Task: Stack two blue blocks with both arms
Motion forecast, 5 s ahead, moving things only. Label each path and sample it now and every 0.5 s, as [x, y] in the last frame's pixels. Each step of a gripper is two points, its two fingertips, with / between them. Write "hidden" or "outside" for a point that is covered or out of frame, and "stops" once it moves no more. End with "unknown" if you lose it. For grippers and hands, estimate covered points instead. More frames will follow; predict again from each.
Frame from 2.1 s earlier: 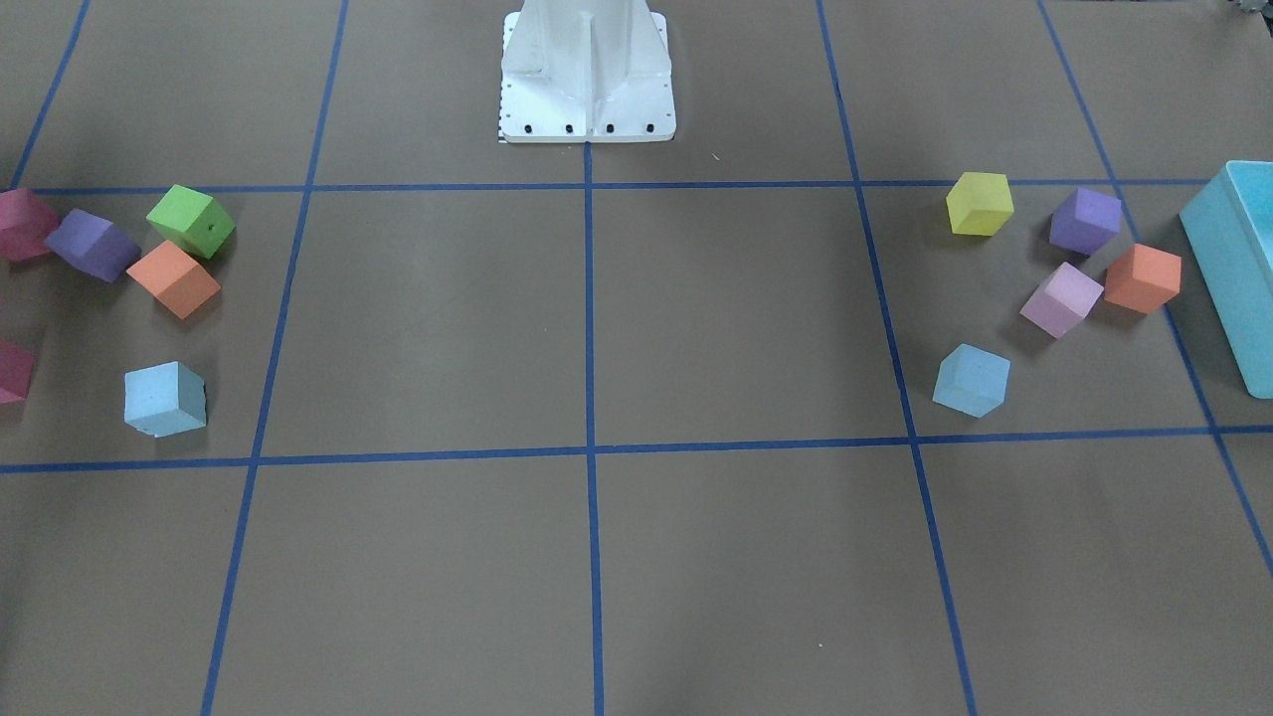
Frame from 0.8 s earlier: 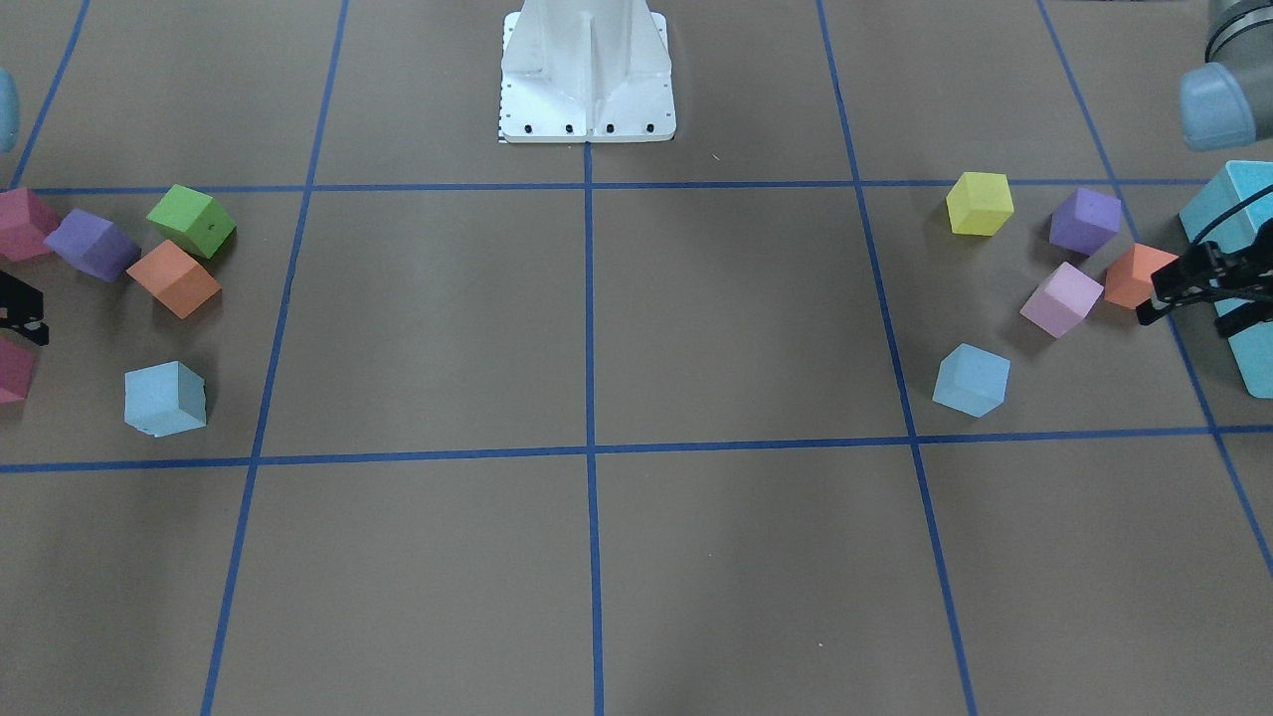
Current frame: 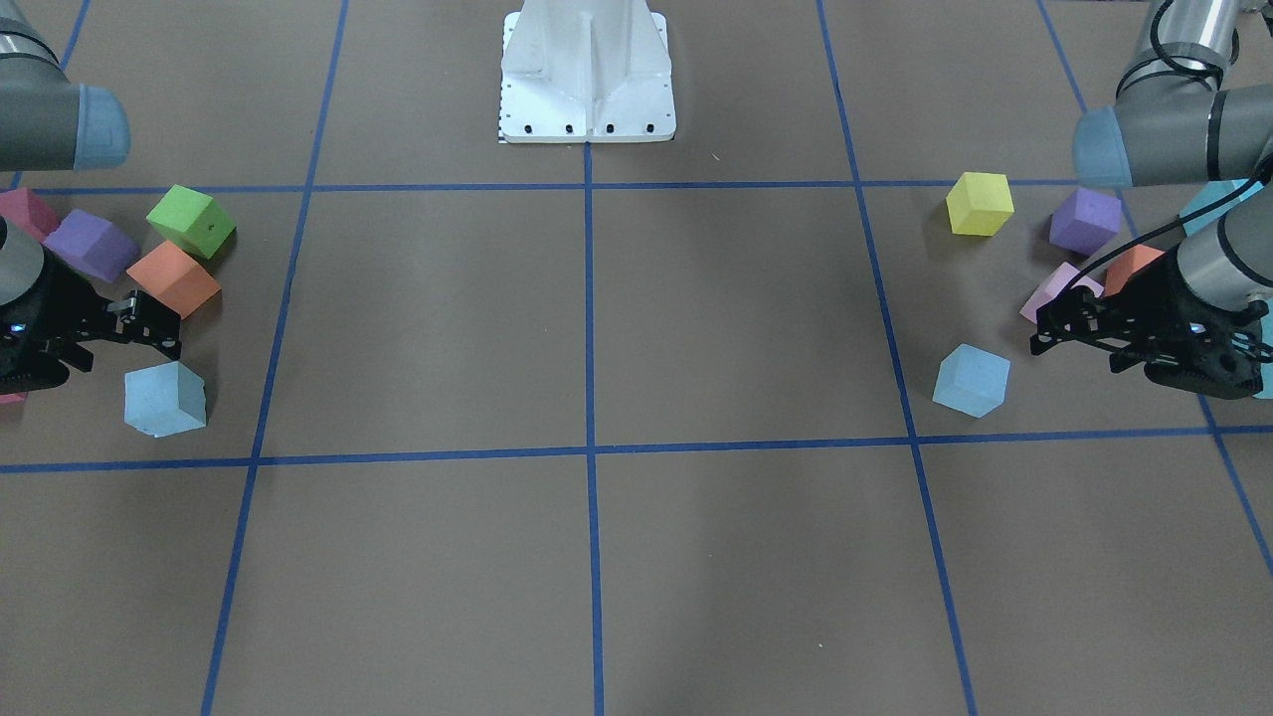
light blue block: [165, 398] [165, 398] [165, 398] [165, 398] [166, 398] [170, 399] [175, 400] [180, 402] [248, 390] [318, 378] [408, 353]
robot's left gripper: [1110, 365]/[1036, 347] [1102, 371]/[1029, 354] [1102, 373]/[1030, 356] [1102, 374]/[1030, 357] [1101, 375]/[1029, 359] [1100, 376]/[1029, 359] [1100, 376]/[1028, 360] [1096, 377]/[1025, 360] [1085, 392]/[1013, 373] [1045, 396]/[974, 378] [1029, 403]/[960, 382]
robot's right gripper: [175, 353]/[93, 364] [187, 382]/[105, 395] [198, 391]/[117, 406] [196, 394]/[115, 411] [192, 407]/[115, 425] [202, 405]/[130, 421] [207, 406]/[147, 420] [207, 407]/[159, 420] [249, 403]/[199, 416] [348, 386]/[298, 393] [458, 362]/[409, 364]

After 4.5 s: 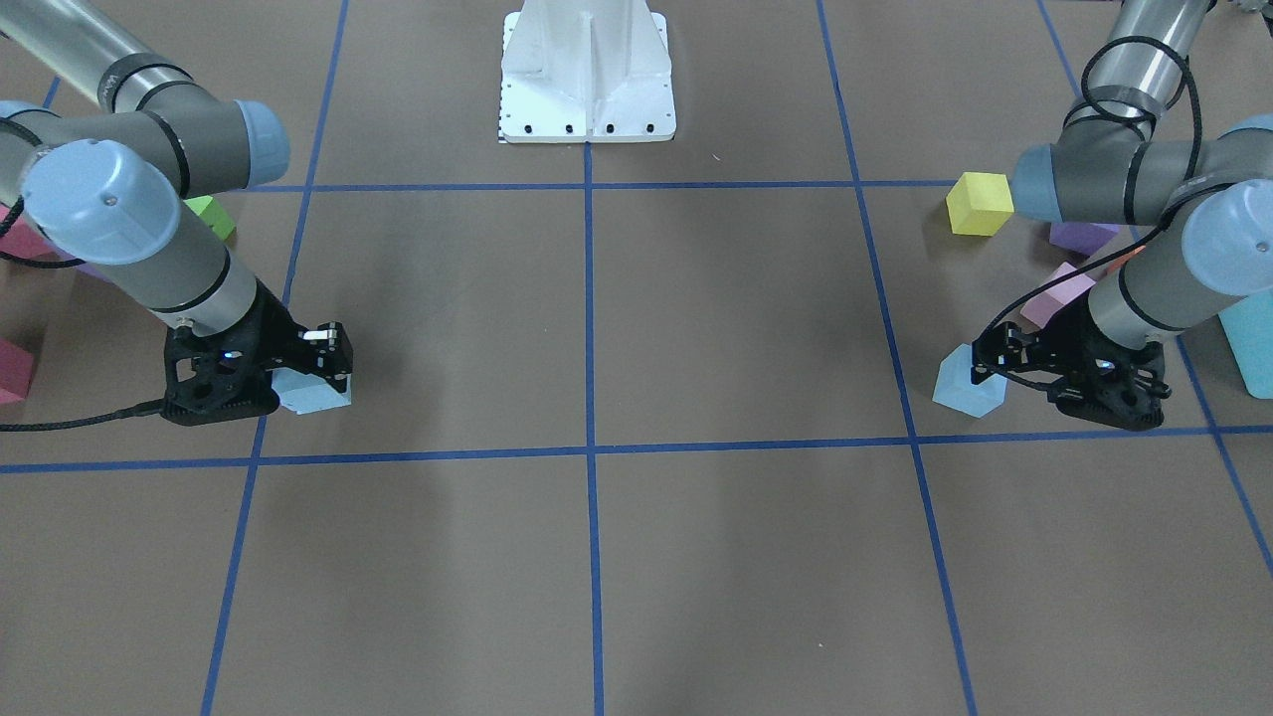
light blue block: [312, 380] [403, 354] [490, 330] [508, 315] [524, 298] [534, 284] [553, 278] [577, 275] [577, 289] [578, 303] [579, 317]
light blue block: [973, 380] [973, 380] [973, 380] [973, 380] [973, 380] [973, 380] [964, 376] [951, 370] [937, 366] [923, 362] [910, 358]
robot's left gripper: [1047, 395]/[977, 378] [1029, 403]/[961, 382] [1019, 401]/[952, 379] [1013, 403]/[947, 381] [1010, 398]/[949, 379] [1003, 396]/[946, 379] [985, 393]/[941, 380] [967, 381]/[925, 369] [958, 376]/[916, 367] [949, 372]/[907, 364] [928, 366]/[884, 360]
robot's right gripper: [341, 387]/[290, 395] [453, 364]/[403, 365] [514, 342]/[466, 340] [532, 328]/[484, 325] [547, 311]/[500, 307] [558, 298]/[512, 294] [572, 288]/[527, 284] [600, 287]/[555, 284] [607, 296]/[558, 292] [615, 296]/[554, 292] [606, 303]/[535, 299]

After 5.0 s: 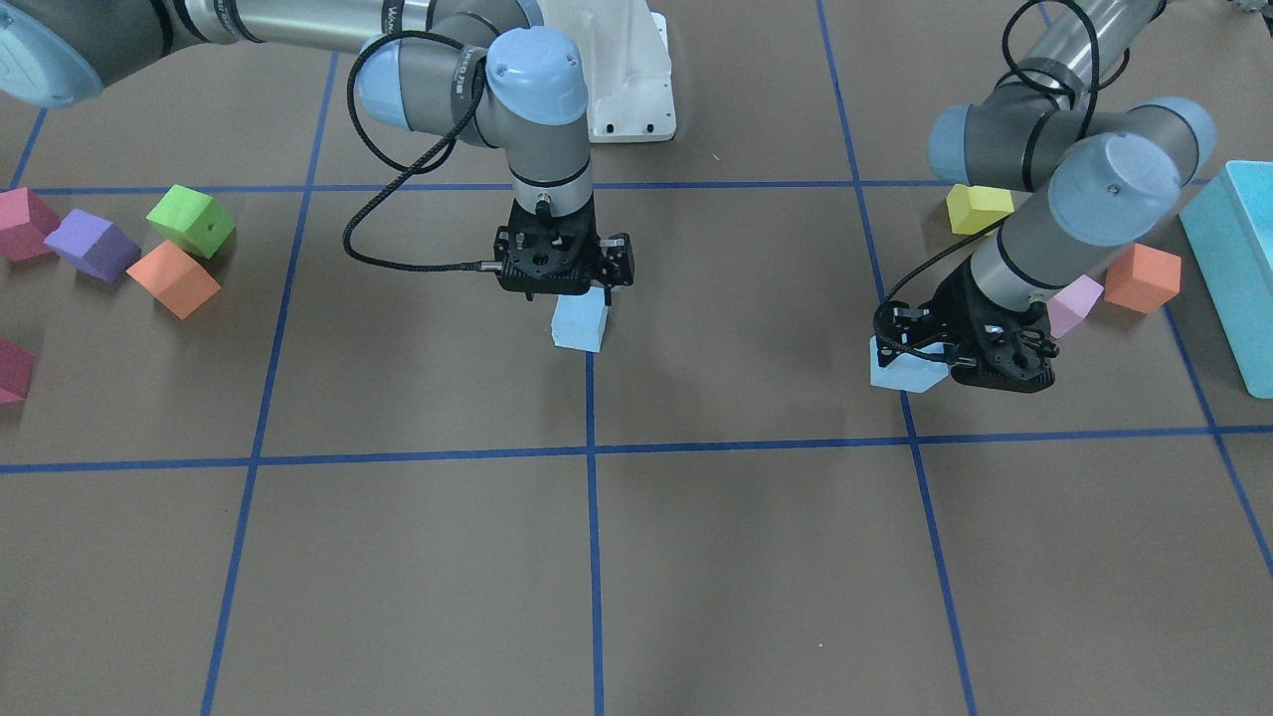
light blue block: [909, 358] [822, 358] [735, 358] [668, 352] [622, 338] [596, 323] [588, 306] [582, 293] stops
robot's left gripper: [926, 367]/[882, 360] [865, 370]/[818, 365] [767, 367]/[719, 365] [679, 347]/[631, 345] [636, 336]/[588, 333] [622, 330]/[574, 327] [613, 310]/[567, 308] [607, 295]/[563, 293] [607, 293]/[563, 291] [604, 291]/[560, 289] [611, 288]/[551, 285]
robot's right gripper: [602, 303]/[531, 299] [504, 319]/[424, 319] [418, 347]/[334, 353] [385, 356]/[299, 364] stops

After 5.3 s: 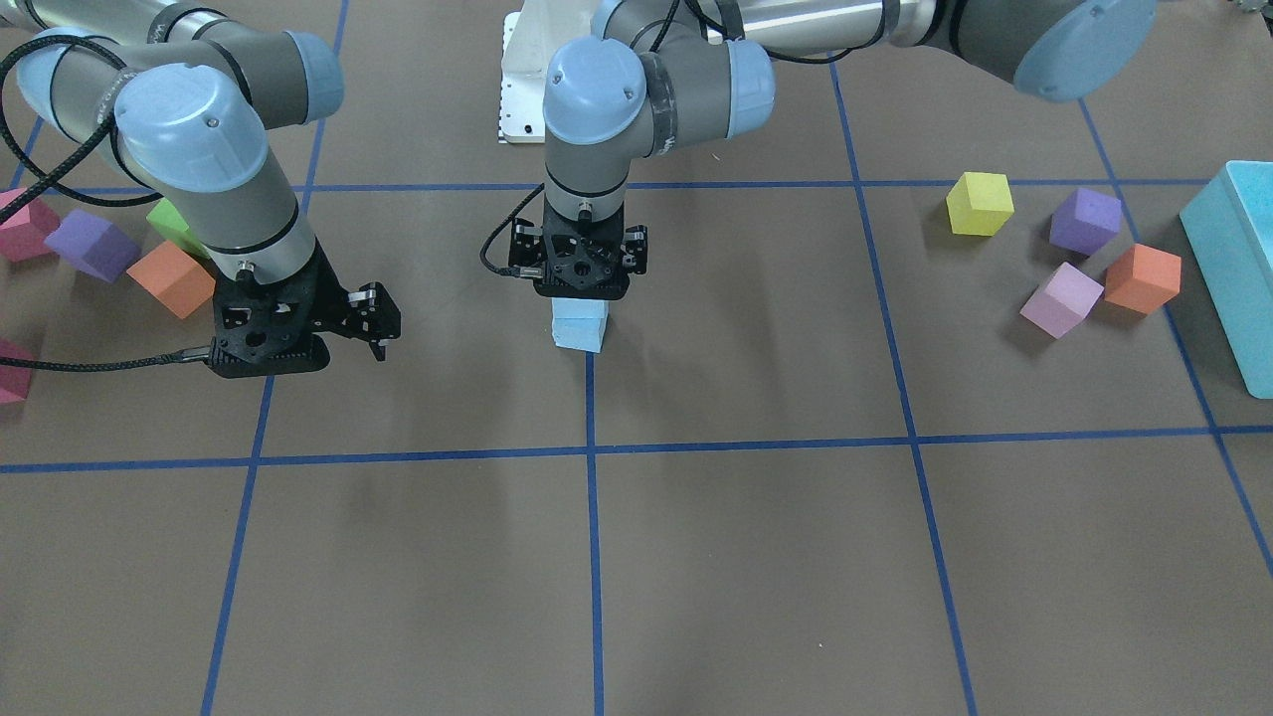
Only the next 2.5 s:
robot's left gripper: [614, 284]/[542, 279] [626, 283]/[551, 277] [725, 298]/[642, 285] [979, 337]/[884, 310] outside/[1202, 296] outside
robot's right gripper: [378, 356]/[292, 363] [368, 361]/[280, 369] [277, 391]/[175, 405] [94, 402]/outside outside outside

